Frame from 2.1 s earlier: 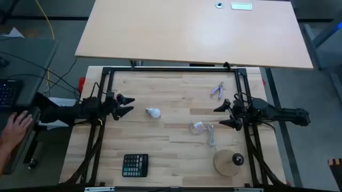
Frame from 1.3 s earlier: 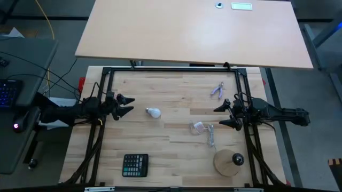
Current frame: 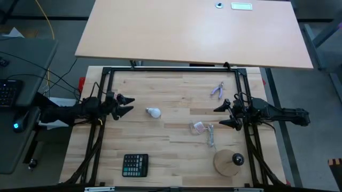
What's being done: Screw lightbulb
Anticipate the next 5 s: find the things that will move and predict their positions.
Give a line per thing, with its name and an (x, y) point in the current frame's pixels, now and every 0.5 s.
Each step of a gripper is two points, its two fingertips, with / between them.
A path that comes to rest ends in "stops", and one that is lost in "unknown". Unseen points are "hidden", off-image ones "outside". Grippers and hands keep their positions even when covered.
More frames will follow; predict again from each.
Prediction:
lamp with round wooden base: (227, 161) (227, 161) (227, 161) (227, 161) (227, 161) (227, 161) (227, 161) (227, 161) (227, 161) (207, 127) (187, 93)
robot's left gripper: (134, 100)/(133, 107) (135, 88)/(131, 89) (163, 86)/(161, 91) (164, 81)/(163, 88) (160, 77)/(157, 84) (160, 82)/(159, 87) (160, 84)/(159, 89) (160, 84)/(159, 89) (159, 85)/(159, 91) (155, 78)/(154, 84) (137, 59)/(132, 70)
robot's right gripper: (218, 122)/(213, 111) (218, 122)/(213, 111) (230, 94)/(224, 88) (222, 94)/(215, 91) (195, 89)/(193, 84) (207, 135)/(212, 127) (227, 153)/(236, 144) (228, 171)/(237, 161) (232, 167)/(234, 165) (222, 158)/(222, 157) (184, 107)/(185, 106)

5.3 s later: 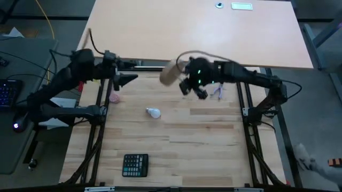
lamp with round wooden base: (175, 73) (167, 55) (164, 57) (162, 56) (150, 55) (128, 58) (127, 63) (126, 68) (126, 69) (125, 68) (124, 68)
white lightbulb: (154, 113) (154, 113) (154, 113) (154, 113) (154, 113) (154, 113) (154, 113) (154, 113) (148, 115) (144, 116) (144, 116)
robot's left gripper: (133, 64)/(137, 74) (139, 62)/(147, 71) (146, 55)/(157, 66) (152, 59)/(155, 63) (136, 57)/(140, 59) (110, 66)/(115, 67) (108, 71)/(113, 71) stops
robot's right gripper: (180, 82)/(181, 81) (171, 67)/(171, 67) (168, 69)/(169, 69) (168, 71)/(168, 71) (172, 62)/(176, 58) (174, 87)/(177, 80) (156, 118)/(158, 110) (153, 116)/(156, 108) (152, 116)/(154, 108) (151, 113)/(154, 106) (143, 121)/(144, 114)

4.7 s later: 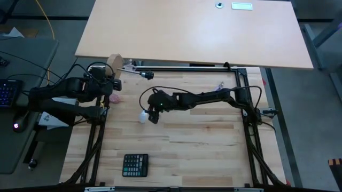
lamp with round wooden base: (124, 68) (124, 68) (123, 68) (129, 71) (131, 72) (131, 73) (131, 74) (131, 74) (131, 74) stops
white lightbulb: (144, 116) (144, 117) (144, 117) (144, 117) hidden hidden hidden (176, 91) (166, 87) (153, 94) (152, 107)
robot's left gripper: (109, 71)/(113, 72) (108, 72)/(113, 73) (109, 72)/(113, 72) (113, 74)/(118, 75) (117, 76)/(122, 77) (117, 76)/(121, 77) (117, 76)/(121, 77) (117, 76)/(121, 78) (116, 76)/(120, 77) stops
robot's right gripper: (145, 111)/(148, 104) (143, 122)/(145, 116) (140, 119)/(143, 112) (137, 122)/(139, 108) (135, 126)/(137, 114) (142, 131)/(143, 119) (163, 125)/(164, 112) (170, 122)/(178, 112) (172, 112)/(175, 99) (171, 101)/(179, 90) (166, 103)/(176, 95)

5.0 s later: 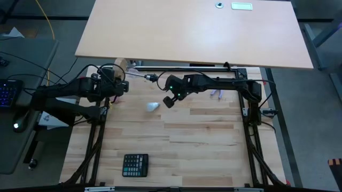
white lightbulb: (152, 107) (166, 110) (173, 110) (172, 102) (170, 96) (167, 96) (164, 95) (166, 98) (174, 104) (170, 102) (167, 100)
robot's right gripper: (166, 103)/(176, 95) (173, 105)/(186, 102) (170, 111)/(182, 107) (176, 109)/(183, 100) (175, 105)/(175, 93) (174, 107)/(167, 97) (175, 106)/(170, 98) (178, 103)/(176, 96) (175, 110)/(175, 103) (166, 106)/(166, 102) (165, 105)/(165, 103)

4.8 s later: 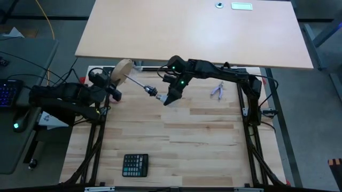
lamp with round wooden base: (128, 76) (127, 74) (127, 71) (126, 69) (123, 66) (124, 64) (130, 63) (131, 62) (133, 63) stops
white lightbulb: (167, 100) (166, 98) (166, 96) (167, 93) (174, 81) (173, 73) (170, 70) (170, 68) (170, 69) (171, 70) (170, 72)
robot's left gripper: (115, 75)/(119, 78) (111, 69)/(115, 72) (111, 70)/(115, 72) (111, 69)/(115, 72) (109, 68)/(114, 70) (114, 70)/(118, 71) (116, 68)/(121, 69) (118, 67)/(123, 68) (119, 67)/(124, 68) (122, 67)/(127, 68) (122, 66)/(127, 67)
robot's right gripper: (165, 105)/(165, 102) (161, 98)/(162, 97) (159, 96)/(160, 94) (167, 101)/(168, 98) (174, 85)/(176, 78) (174, 76)/(176, 67) (172, 72)/(174, 63) stops

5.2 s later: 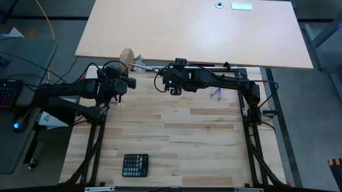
lamp with round wooden base: (134, 63) (134, 63) (134, 64) (135, 65) (135, 66) (135, 65) (135, 65) (133, 65) (131, 64) (130, 60) (129, 58)
white lightbulb: (169, 73) (170, 78) (172, 82) (173, 87) (175, 88) (176, 90) (177, 92) (176, 92) (175, 92) (173, 79) (172, 71)
robot's left gripper: (122, 66)/(126, 68) (121, 67)/(126, 69) (121, 67)/(125, 70) (123, 66)/(128, 69) (123, 67)/(128, 70) (124, 68)/(129, 71) (128, 70)/(131, 74) (125, 68)/(129, 72) (115, 63)/(120, 67) (112, 60)/(116, 62) (121, 59)/(125, 61)
robot's right gripper: (171, 79)/(172, 70) (169, 83)/(170, 74) (168, 92)/(168, 84) (168, 94)/(170, 88) (168, 95)/(169, 91) (170, 92)/(170, 90) (174, 97)/(172, 96) (172, 98)/(171, 96) (173, 95)/(172, 94) (175, 77)/(178, 69) (177, 72)/(179, 64)

